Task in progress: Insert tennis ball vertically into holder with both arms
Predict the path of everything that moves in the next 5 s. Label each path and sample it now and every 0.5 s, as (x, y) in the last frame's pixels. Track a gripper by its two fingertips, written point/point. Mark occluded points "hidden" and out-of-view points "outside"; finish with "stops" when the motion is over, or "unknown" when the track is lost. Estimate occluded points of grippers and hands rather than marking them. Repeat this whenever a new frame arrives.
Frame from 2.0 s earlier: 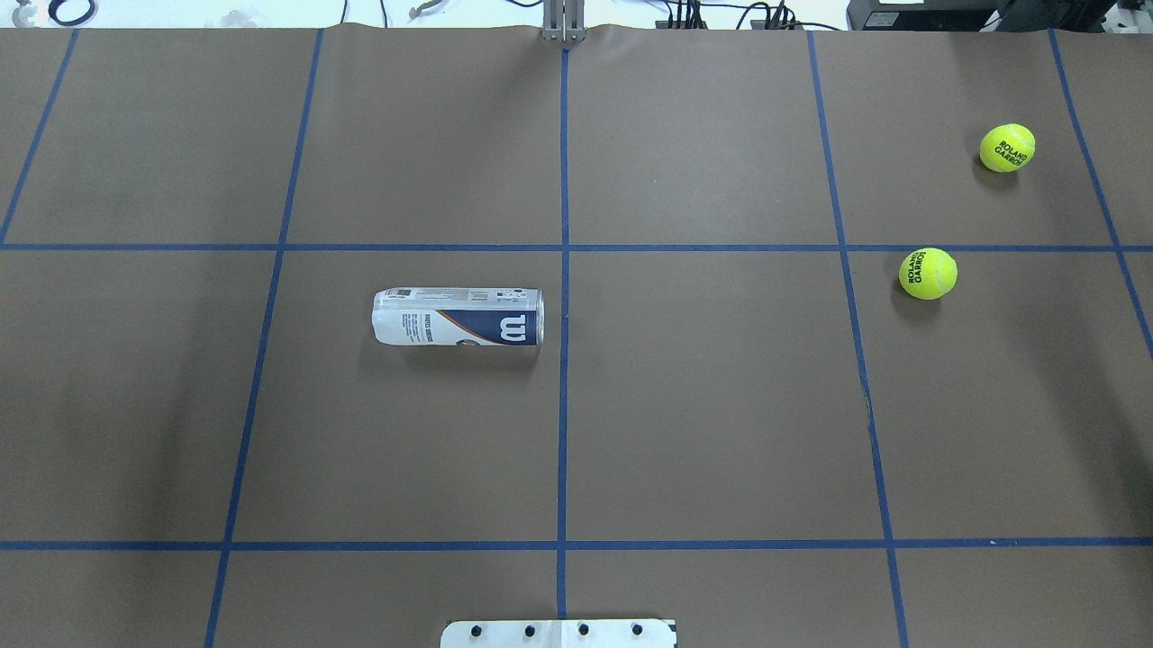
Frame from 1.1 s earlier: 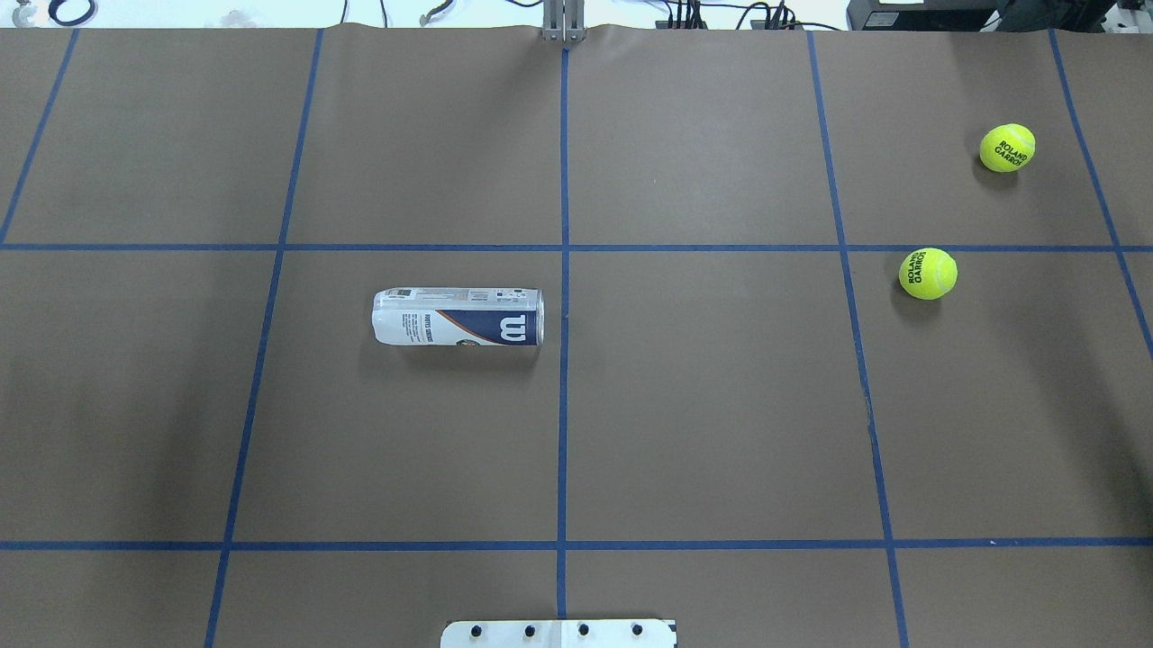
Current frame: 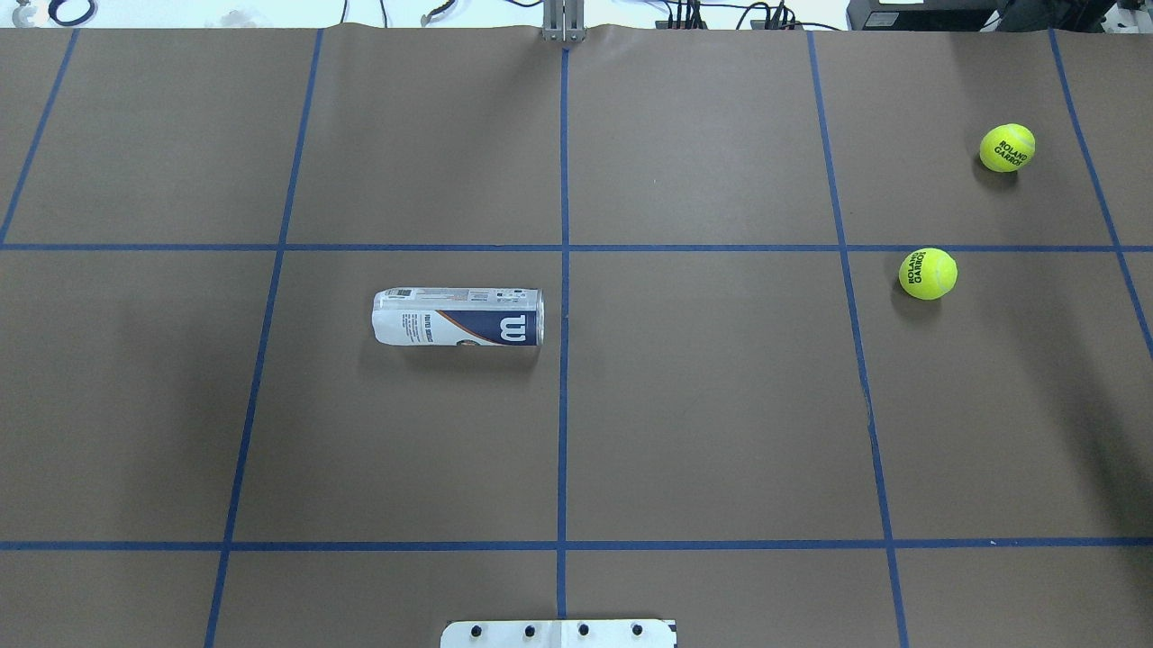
robot's left gripper: outside (72, 76)/(121, 112) (301, 111)/(332, 162) (448, 181)/(473, 240) (497, 243)/(507, 307) (523, 265)/(529, 330) (530, 280)/(535, 345) (527, 288)/(532, 352) stops

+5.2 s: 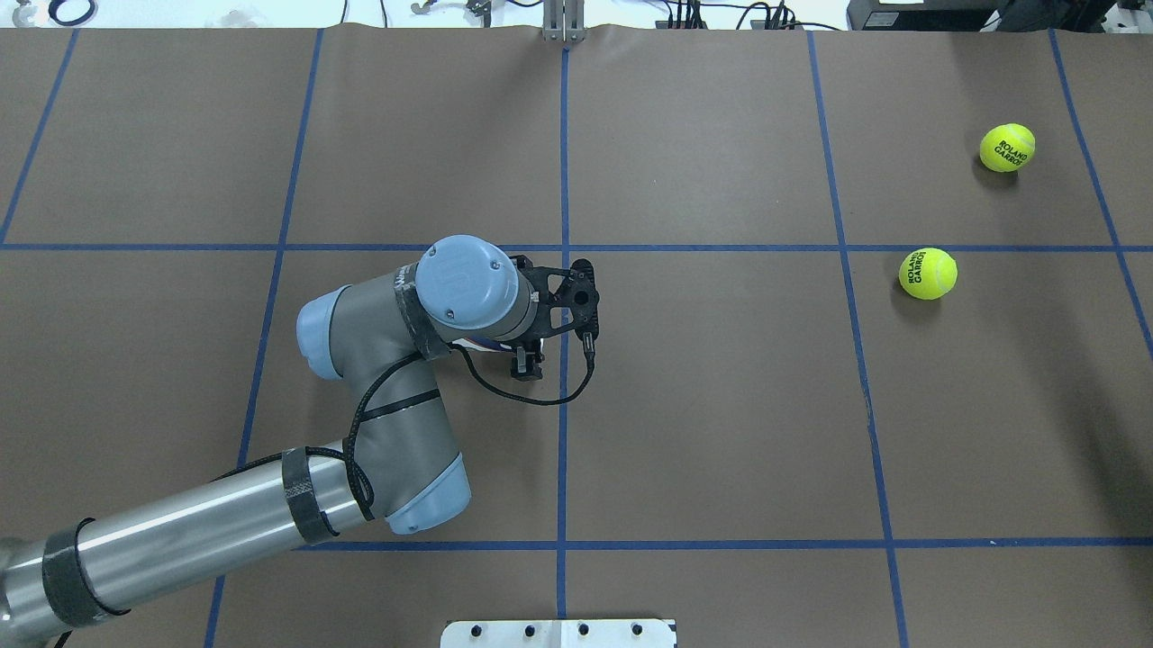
Wilson tennis ball can: (458, 320) (461, 317) (498, 285) (546, 240) (586, 180) (582, 154) (554, 164) (562, 196) (570, 227) (562, 245) (560, 247)
robot's left gripper: (532, 296)/(536, 356) (534, 299)/(538, 352) (564, 266)/(569, 324) (612, 187)/(634, 255) (634, 92)/(682, 154) (587, 48)/(642, 92) (543, 93)/(590, 126) (562, 156)/(605, 190) (565, 159)/(610, 193) (552, 166)/(602, 204) (549, 171)/(599, 212)

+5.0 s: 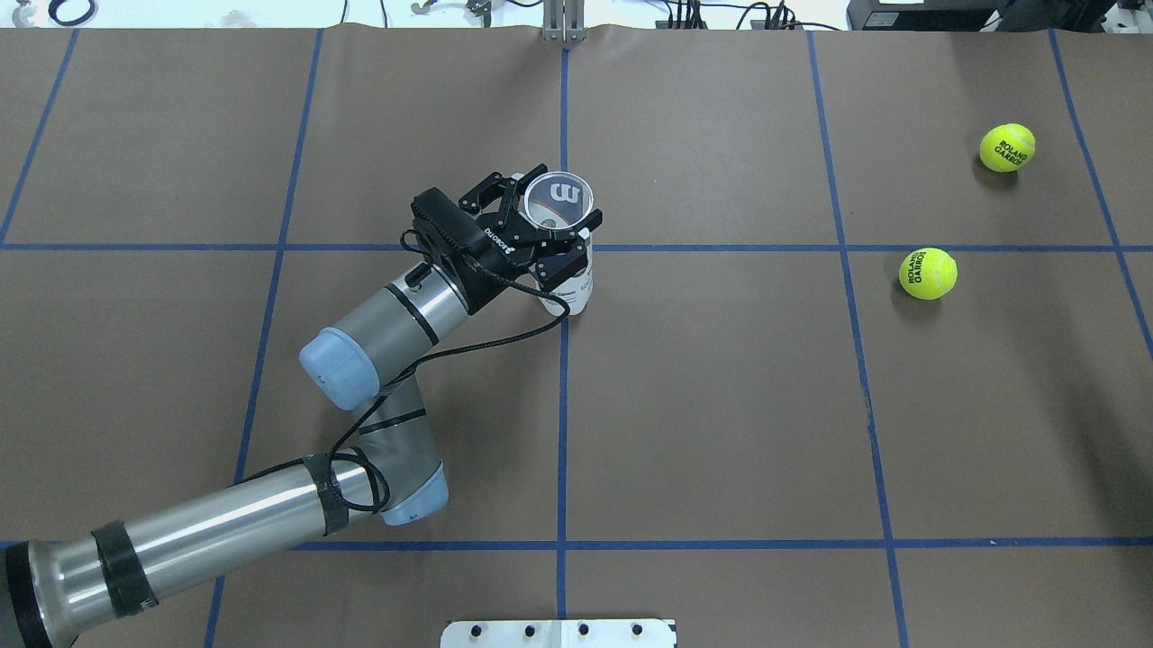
yellow tennis ball: (928, 274) (928, 274) (928, 274) (928, 274) (927, 274) (916, 269) (832, 224) (751, 192) (684, 188) (616, 185) (580, 191)
robot's left gripper: (549, 172)/(599, 213) (557, 188)/(607, 232) (561, 195)/(611, 240) (561, 195)/(611, 240) stops
robot's right gripper: outside outside (1019, 237)/(1087, 234) (911, 260)/(977, 256) (894, 276)/(958, 267) (891, 273)/(937, 265) (824, 232)/(869, 229) (722, 177)/(770, 186) (632, 134)/(690, 149) (565, 164)/(625, 179) (548, 178)/(615, 192)

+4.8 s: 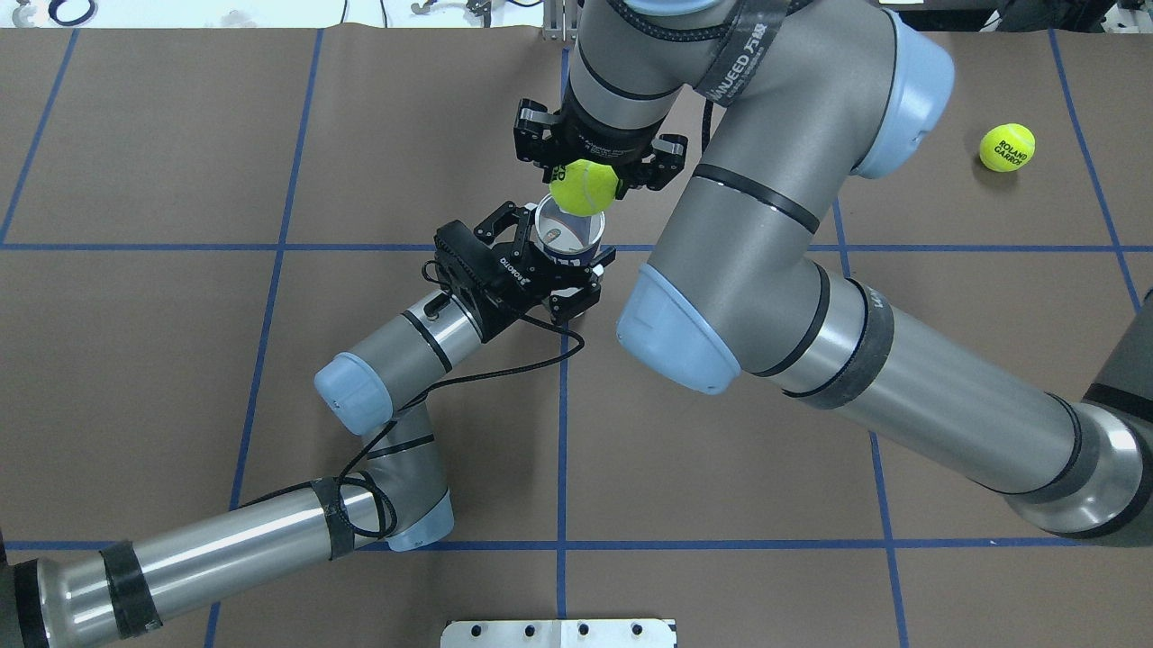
yellow tennis ball: (582, 184) (578, 198) (573, 212) stops
yellow tennis ball: (1007, 148) (1007, 148) (1007, 148) (1007, 148) (1007, 148) (1007, 148) (1007, 148) (1006, 146) (1004, 141) (955, 106) (865, 79)
robot's right gripper: (554, 175)/(615, 188) (538, 174)/(623, 192) (551, 166)/(637, 179) (694, 114)/(776, 107) (851, 60)/(920, 38) (937, 98)/(995, 71) (984, 133)/(1040, 101) (985, 160)/(1040, 127) (989, 160)/(1029, 136) (933, 120)/(975, 107) (835, 85)/(882, 88)

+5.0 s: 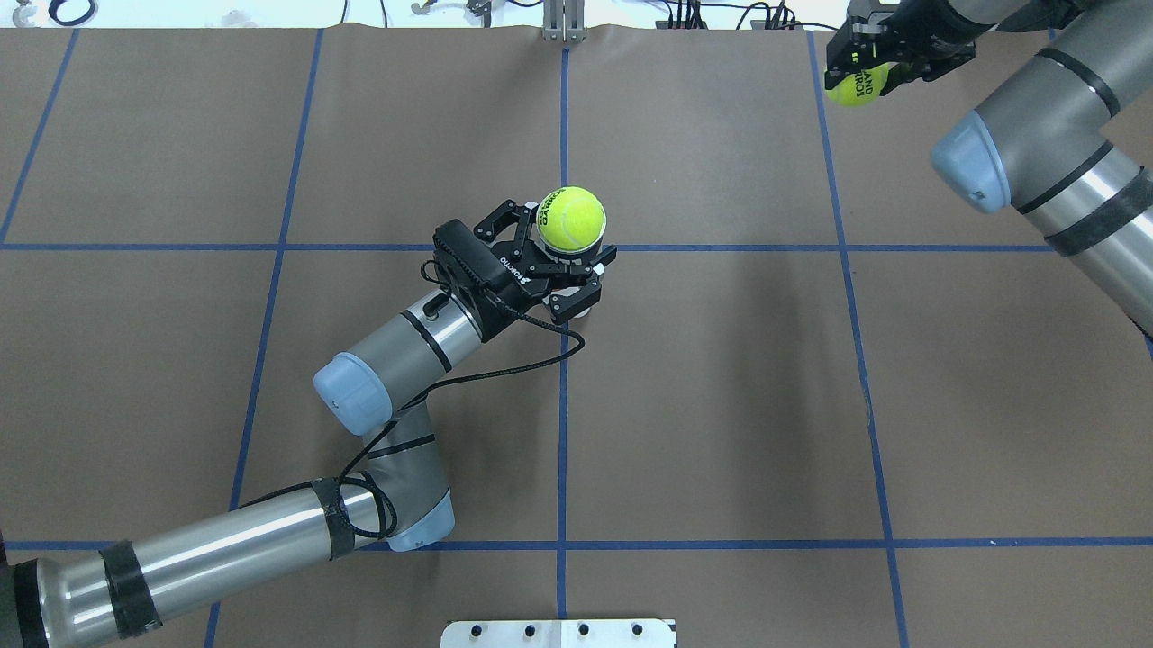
yellow tennis ball: (859, 77) (719, 79) (613, 152) (586, 185) (581, 203) (577, 221) (575, 222) (573, 223) (570, 242) (568, 252) (573, 255)
robot's right gripper: (828, 83)/(876, 88) (690, 76)/(749, 93) (569, 148)/(632, 165) (547, 202)/(607, 214) (547, 211)/(606, 220) (543, 208)/(609, 215) (534, 204)/(617, 211) (564, 213)/(598, 214) (563, 213)/(592, 214) (571, 190)/(595, 191) (617, 105)/(708, 106)

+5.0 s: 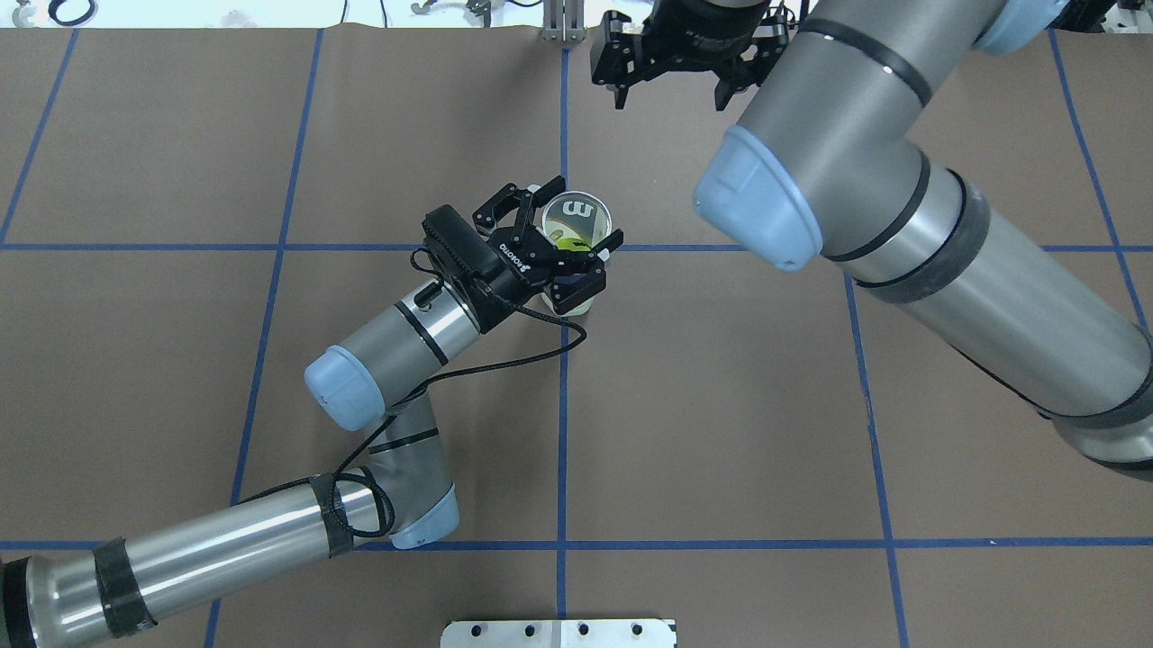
robot's left gripper: (567, 182)/(621, 232) (541, 140)/(598, 190) (404, 134)/(458, 182) (253, 112)/(306, 160) (49, 64)/(100, 115) outside outside outside outside stops
robot's right gripper: (624, 101)/(715, 102) (759, 62)/(845, 53) (933, 74)/(1013, 55) (1117, 128)/outside outside outside outside outside stops

